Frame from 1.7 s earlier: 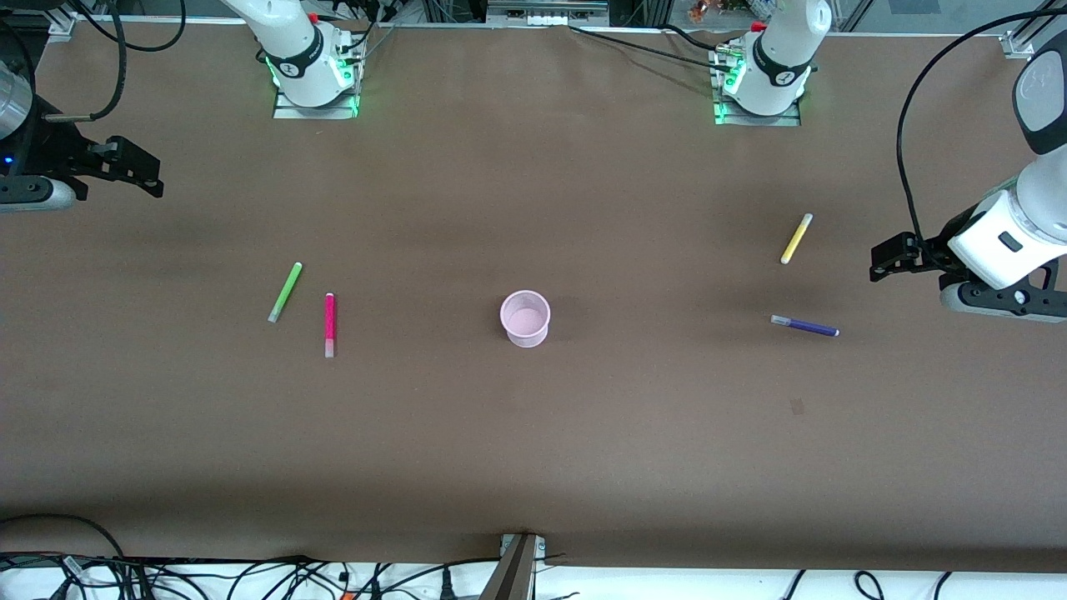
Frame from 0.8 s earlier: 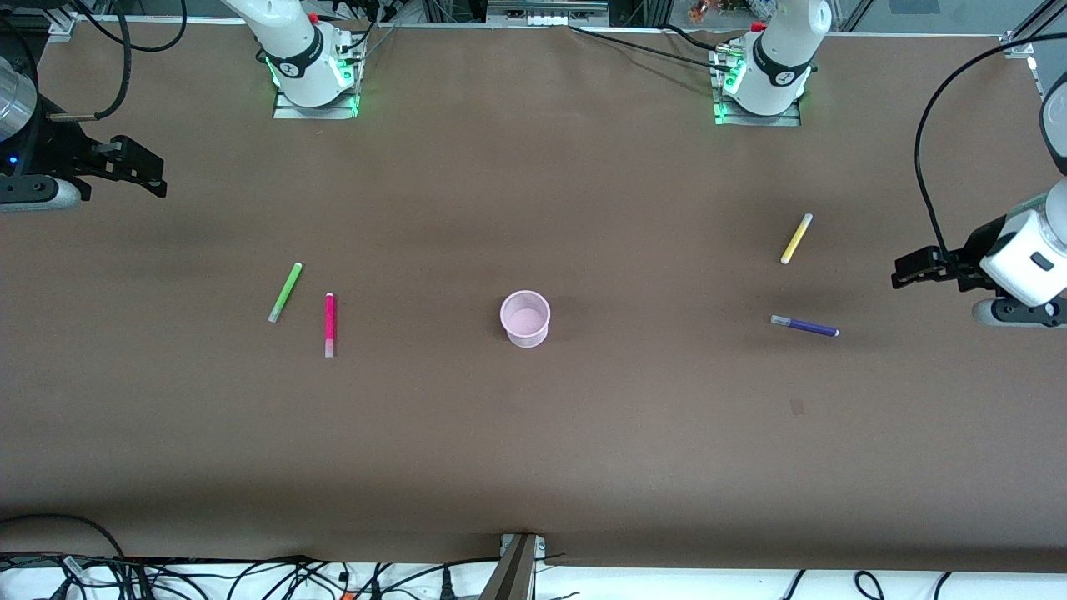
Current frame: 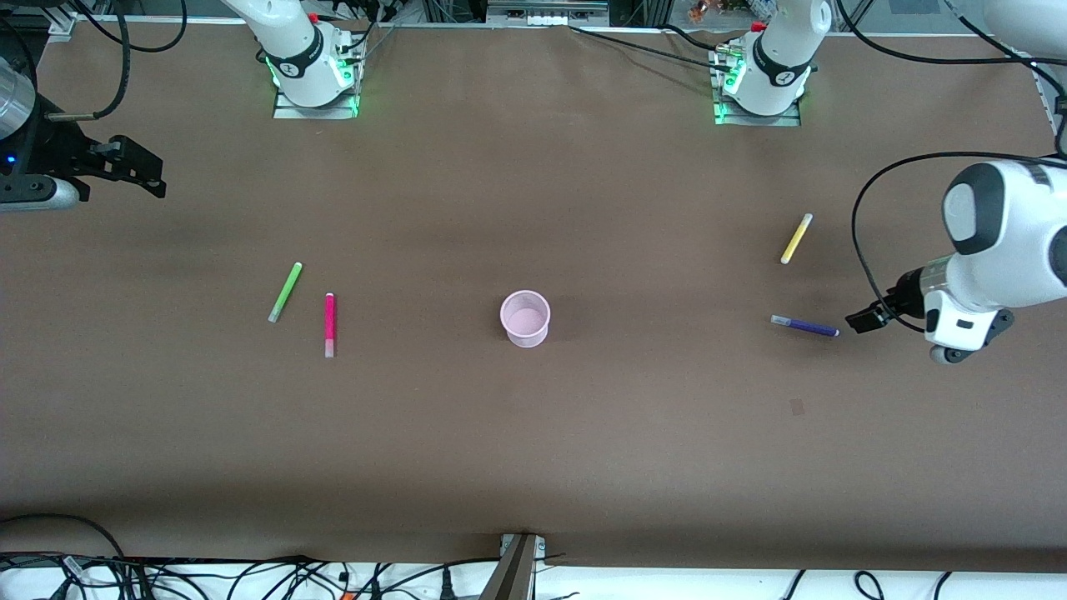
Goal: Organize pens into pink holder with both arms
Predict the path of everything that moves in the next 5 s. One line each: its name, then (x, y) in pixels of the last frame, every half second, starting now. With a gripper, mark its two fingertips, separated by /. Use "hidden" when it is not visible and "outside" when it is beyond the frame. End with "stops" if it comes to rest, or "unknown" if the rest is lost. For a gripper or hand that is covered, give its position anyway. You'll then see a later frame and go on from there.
purple pen: (805, 327) (805, 327) (805, 327) (805, 327) (809, 325) (801, 326) (720, 303) (631, 289) (572, 310) (557, 313) (543, 317)
robot's left gripper: (849, 321)/(886, 295) (826, 325)/(854, 296) (811, 341)/(834, 311) (812, 345)/(832, 318) (820, 339)/(825, 332) (825, 352)/(830, 346) (730, 318)/(736, 312) (636, 300)/(642, 293) (589, 321)/(595, 314) (568, 326)/(574, 319) (561, 323)/(566, 316)
robot's right gripper: (90, 194)/(159, 191) (89, 194)/(158, 192) (89, 194)/(158, 192) (89, 194)/(158, 192) (89, 194)/(158, 192) (90, 194)/(159, 192) (91, 194)/(160, 192) (92, 194)/(161, 191) (93, 194)/(162, 191) (98, 196)/(166, 192) (137, 220)/(201, 213)

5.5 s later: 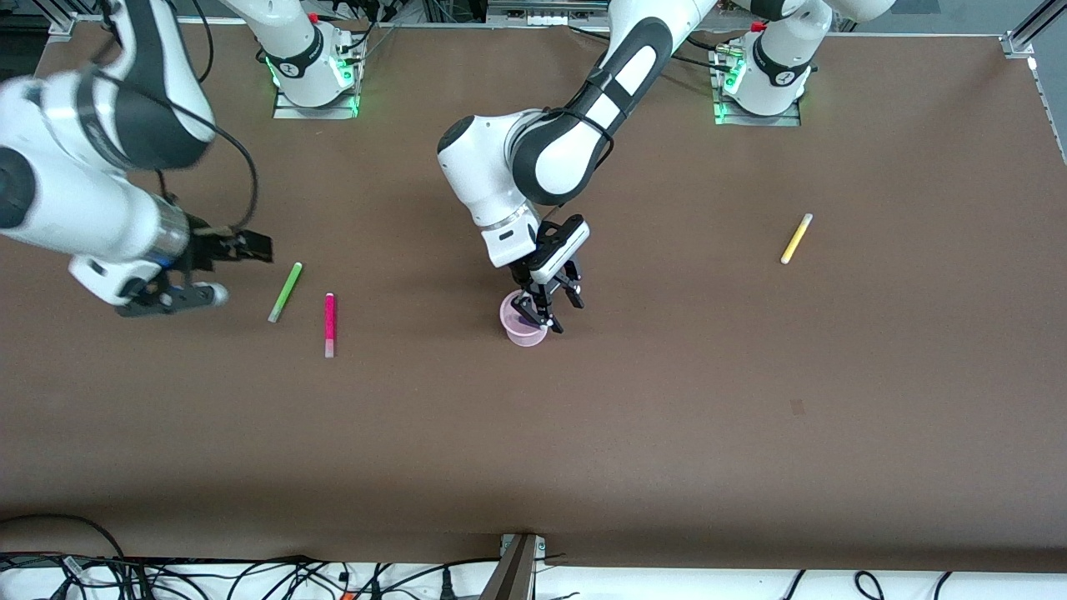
pink pen: (330, 325) (330, 325) (330, 325) (330, 325) (330, 325) (338, 321) (366, 307) (434, 280) (511, 263) (526, 288) (531, 294)
robot's left gripper: (559, 330)/(577, 308) (574, 343)/(605, 305) (668, 353)/(709, 311) (790, 316)/(848, 291) (843, 282)/(904, 282) (847, 263)/(905, 273) (846, 262)/(906, 274) (866, 241)/(932, 255) (859, 239)/(926, 254) (861, 238)/(928, 253) (868, 240)/(935, 255)
robot's right gripper: (214, 265)/(268, 258) (290, 293)/(336, 290) (307, 298)/(347, 296) (312, 302)/(346, 301) (325, 303)/(338, 303) (332, 300)/(340, 300) (360, 283)/(367, 285) (442, 251)/(448, 256) (528, 230)/(534, 234) (531, 262)/(537, 266) (538, 270)/(544, 274)

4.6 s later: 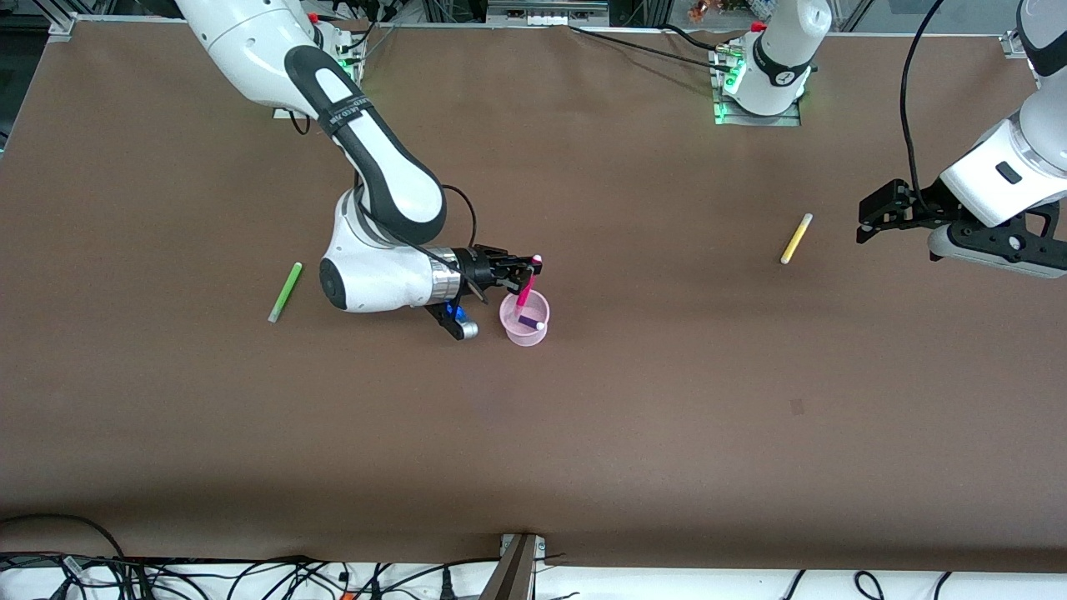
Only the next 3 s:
robot's right gripper: (533, 264)/(538, 268) (538, 271)/(543, 275) (525, 277)/(546, 290) (450, 308)/(483, 314) (317, 299)/(367, 302) (201, 262)/(264, 260) (149, 242)/(215, 236)

